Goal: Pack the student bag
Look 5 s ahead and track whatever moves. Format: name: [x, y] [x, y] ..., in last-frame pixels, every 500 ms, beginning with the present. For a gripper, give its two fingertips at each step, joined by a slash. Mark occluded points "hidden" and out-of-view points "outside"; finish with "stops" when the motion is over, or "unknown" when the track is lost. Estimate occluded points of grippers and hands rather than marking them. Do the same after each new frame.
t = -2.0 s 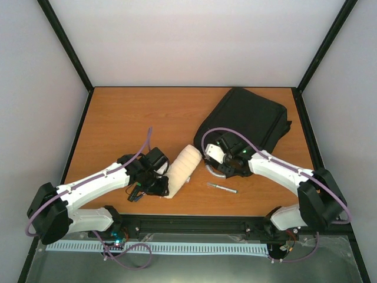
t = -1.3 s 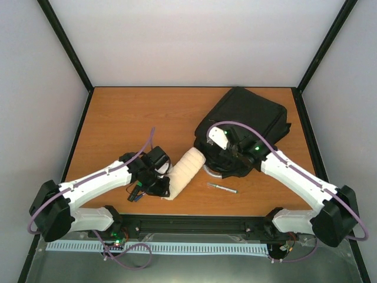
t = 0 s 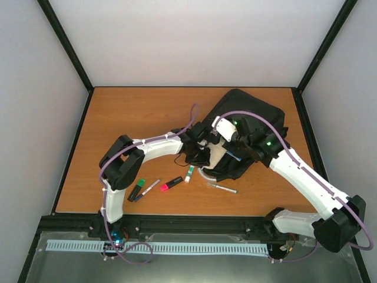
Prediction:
black backpack: [244, 133] [243, 133] [242, 133] [245, 132] [248, 131] [247, 132] [246, 133] [246, 134] [246, 134] [246, 134] [235, 131]
beige pencil case: [223, 148] [221, 147] [221, 149] [226, 146] [232, 140] hidden hidden hidden hidden hidden hidden
robot's left gripper: [206, 165]/[210, 165] [194, 164]/[207, 164] [200, 172]/[201, 172] [212, 163]/[212, 163] [222, 148]/[222, 148] [223, 146]/[223, 146] [202, 156]/[213, 156] [183, 144]/[203, 145] [194, 118]/[212, 115] [203, 129]/[218, 127] [201, 136]/[216, 135]
robot's right gripper: [224, 133]/[224, 133] [227, 139]/[227, 139] [226, 139]/[226, 139] [228, 139]/[229, 138] [230, 139]/[230, 139] [230, 140]/[230, 140] [227, 147]/[229, 145] [245, 136]/[263, 124] [268, 143]/[286, 139] [266, 153]/[279, 152] [254, 142]/[266, 140]

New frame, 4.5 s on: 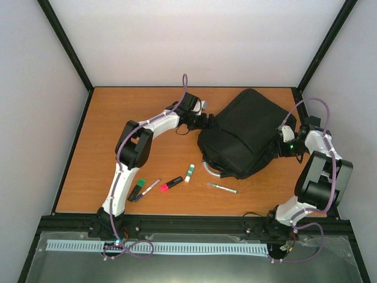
black backpack: [246, 134] [236, 131] [227, 127] stops
robot's left gripper: [203, 127]/[218, 126] [202, 136]/[216, 134] [199, 141]/[214, 140] [203, 146]/[218, 147] [190, 146]/[205, 150] [191, 154]/[200, 158] [196, 153]/[200, 155] [198, 156]/[199, 156] [199, 157]/[199, 157] [208, 169]/[208, 170] [214, 174]/[214, 174]
robot's right gripper: [267, 153]/[280, 152] [255, 143]/[268, 141] [242, 125]/[254, 123] [244, 120]/[256, 118] [245, 120]/[259, 116] [235, 138]/[243, 135] [235, 141]/[242, 137] stops

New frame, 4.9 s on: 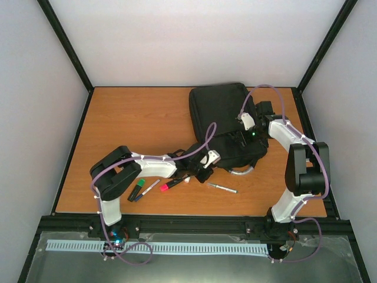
black backpack: [227, 126] [227, 126] [227, 126] [227, 126] [227, 126] [227, 126] [227, 126] [221, 123] [216, 120] stops
robot's left gripper: [213, 173]/[213, 173] [221, 174]/[221, 174] [217, 170]/[224, 178] [180, 147]/[201, 154] [174, 139]/[195, 143] [170, 128]/[186, 122] [188, 133]/[198, 128] [197, 141]/[202, 139] [193, 150]/[202, 147] [199, 151]/[212, 159] [216, 154]/[222, 168]
robot's right gripper: [235, 142]/[242, 139] [235, 142]/[242, 139] [237, 139]/[245, 136] [243, 129]/[258, 121] [245, 136]/[264, 126] [251, 144]/[267, 138] [252, 152]/[265, 147] [246, 143]/[257, 139] [241, 132]/[252, 128] [247, 143]/[260, 137] [251, 147]/[264, 142]

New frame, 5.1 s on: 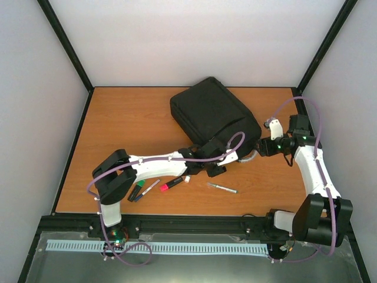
robot's left gripper: [219, 154]/[225, 168] [221, 153]/[224, 162] [230, 152]/[230, 153] [237, 147]/[237, 148] [239, 146]/[239, 146] [238, 147]/[239, 147] [238, 146]/[238, 147] [237, 148]/[237, 149] [232, 159]/[232, 159] [217, 159]/[217, 159] [192, 152]/[204, 163]
robot's right gripper: [254, 146]/[267, 142] [256, 146]/[268, 143] [258, 147]/[268, 144] [256, 156]/[261, 152] [252, 156]/[257, 151] [243, 152]/[249, 147] [245, 149]/[247, 147] [250, 152]/[250, 152] [260, 152]/[261, 152] [260, 151]/[260, 151] [229, 155]/[229, 155]

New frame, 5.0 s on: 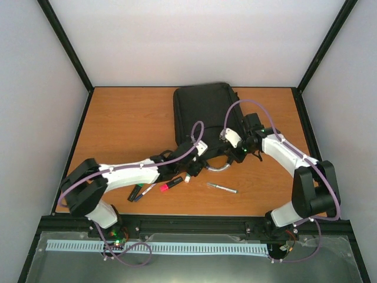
robot's left gripper: [192, 152]/[205, 163] [203, 153]/[210, 160] [207, 152]/[207, 152] [202, 157]/[203, 157] [201, 159]/[202, 159] [200, 159]/[200, 159] [200, 158]/[200, 158] [194, 151]/[207, 164] [183, 123]/[205, 129] [162, 111]/[183, 107] [166, 106]/[184, 101]
robot's right gripper: [227, 154]/[227, 154] [226, 157]/[226, 157] [233, 158]/[233, 158] [246, 156]/[247, 156] [249, 146]/[249, 146] [247, 142]/[247, 141] [249, 138]/[251, 136] [248, 133]/[255, 128] [235, 131]/[249, 118] [233, 146]/[245, 131] [233, 145]/[244, 129]

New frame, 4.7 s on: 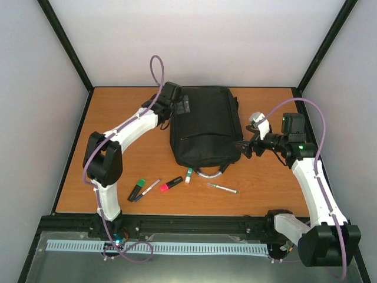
black backpack: [206, 128] [206, 128] [213, 129] [229, 137] stops
silver pen with green trim: [223, 187] [223, 187] [223, 187] [222, 191] [222, 191] [222, 191] [222, 191] [222, 191] [222, 191] [222, 190] [214, 192]
robot's left gripper: [164, 106]/[185, 103] [170, 107]/[188, 103] [187, 105]/[203, 102] [208, 108]/[224, 109] [197, 101]/[217, 108] [197, 140]/[213, 159] [205, 165]/[214, 178] [207, 186]/[212, 195] [205, 189]/[209, 197] [209, 190]/[212, 196] [204, 194]/[206, 198]
robot's right gripper: [234, 143]/[247, 128] [233, 144]/[246, 128] [242, 132]/[261, 121] [241, 134]/[260, 123] [240, 135]/[258, 123] [236, 135]/[253, 124] [233, 141]/[243, 133] [229, 139]/[237, 134] [230, 141]/[238, 136] stops

